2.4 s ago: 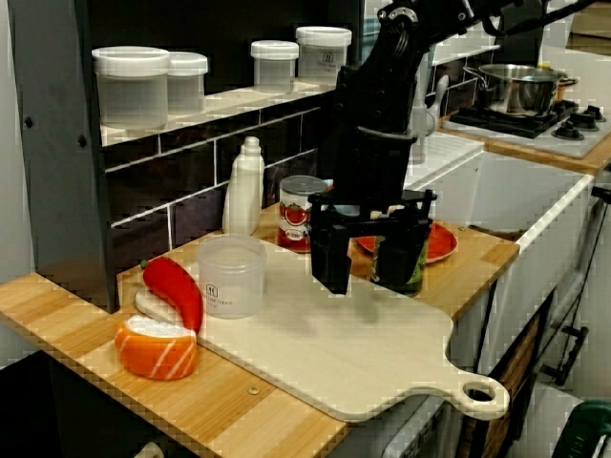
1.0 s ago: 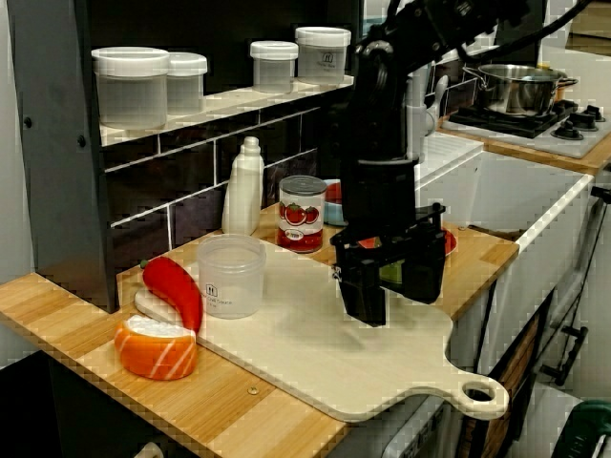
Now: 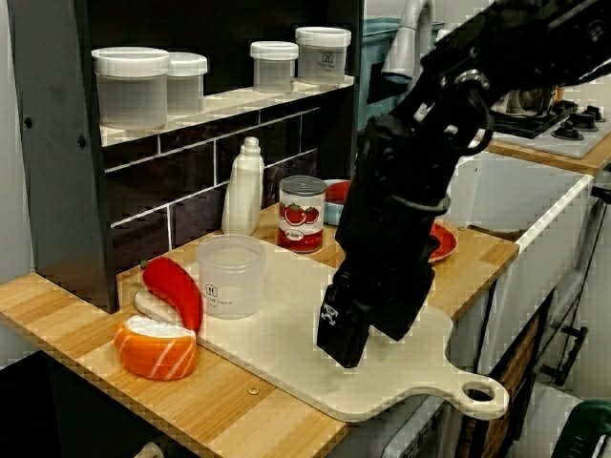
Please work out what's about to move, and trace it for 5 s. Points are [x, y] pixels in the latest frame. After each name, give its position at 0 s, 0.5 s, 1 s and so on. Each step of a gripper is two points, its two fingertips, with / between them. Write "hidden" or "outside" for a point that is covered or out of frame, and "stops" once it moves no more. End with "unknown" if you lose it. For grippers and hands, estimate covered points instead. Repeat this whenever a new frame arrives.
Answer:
black robot gripper: [345, 362]/[389, 335] [355, 352]/[394, 323] [365, 343]/[399, 312] [370, 333]/[401, 302] [371, 323]/[401, 293] [367, 317]/[397, 288] [361, 313]/[390, 285] [350, 294]/[383, 267] [338, 284]/[373, 257] [353, 294]/[390, 268] [387, 309]/[429, 283]

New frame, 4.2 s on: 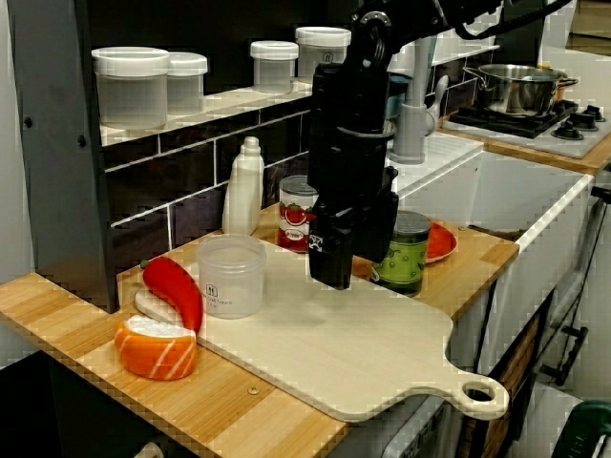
black robot gripper: [332, 285]/[368, 259] [366, 300]/[406, 274] [410, 312]/[450, 287] [467, 317]/[505, 295] [478, 311]/[510, 294] [477, 301]/[503, 290] [474, 294]/[494, 288] [466, 291]/[482, 286] [459, 289]/[470, 284] [447, 284]/[458, 280] [436, 280]/[447, 276]

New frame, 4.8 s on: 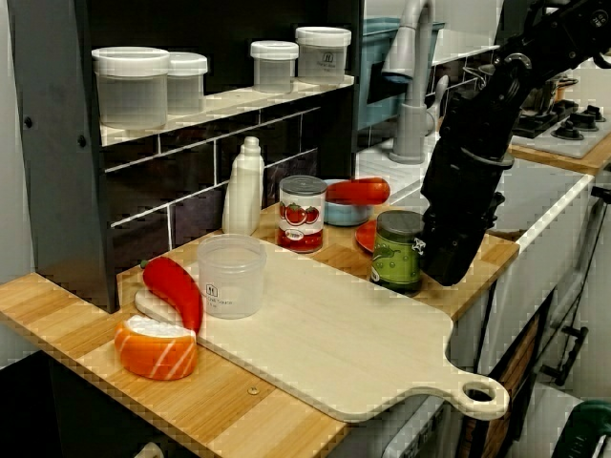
green can of peas: [399, 252] [390, 248] [382, 245] [372, 242] [363, 239] [353, 235] [344, 232] [338, 230] stops
black robot gripper: [440, 281]/[451, 278] [430, 278]/[441, 274] [420, 275]/[431, 271] [409, 274]/[420, 270] [398, 274]/[409, 269] [388, 271]/[399, 267] [377, 268]/[389, 264] [371, 266]/[384, 262] [368, 269]/[388, 262] [370, 276]/[402, 264] [378, 276]/[412, 261]

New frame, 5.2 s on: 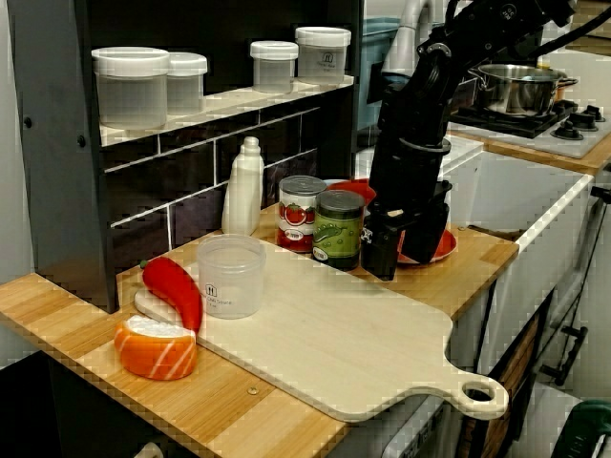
black robot gripper: [381, 277]/[416, 260] [392, 274]/[428, 257] [399, 270]/[436, 253] [403, 263]/[439, 248] [406, 258]/[441, 245] [405, 258]/[441, 245] [405, 258]/[441, 245] [400, 247]/[437, 235] [395, 237]/[434, 225] [394, 226]/[434, 216] [395, 214]/[435, 208]

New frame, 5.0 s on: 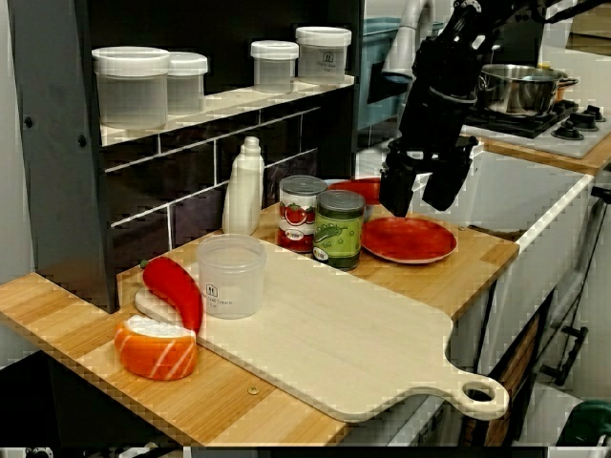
red-orange toy sausage: [356, 192] [356, 192] [356, 192] [358, 192] [359, 193] [359, 192] [357, 191] [355, 189] [360, 195] [365, 185] [371, 175]
black robot gripper: [395, 214]/[435, 208] [388, 212]/[427, 206] [380, 210]/[419, 205] [372, 209]/[411, 205] [368, 210]/[407, 206] [365, 210]/[403, 205] [356, 206]/[391, 202] [347, 201]/[380, 199] [351, 204]/[387, 204] [358, 198]/[393, 195] [365, 192]/[399, 187]

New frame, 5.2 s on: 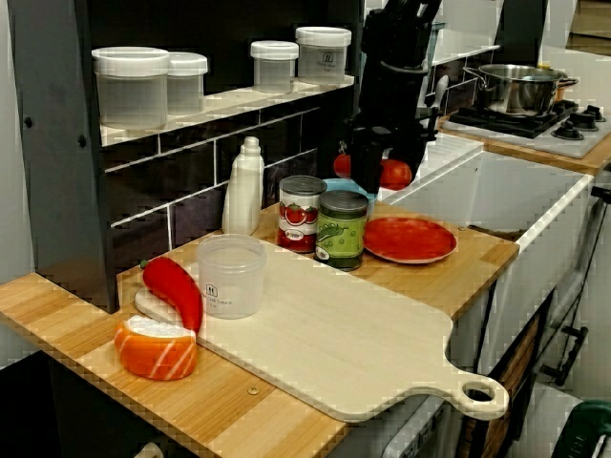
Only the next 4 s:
red-orange toy sausage: [373, 171] [366, 166] [359, 161] [350, 160] [335, 175] [322, 191] [318, 216] [313, 242] [309, 267]
black robot gripper: [368, 190]/[401, 183] [357, 185]/[395, 180] [346, 180]/[389, 177] [335, 179]/[381, 178] [317, 194]/[367, 192] [303, 211]/[355, 210] [299, 237]/[350, 236] [295, 262]/[346, 263] [291, 287]/[341, 290]

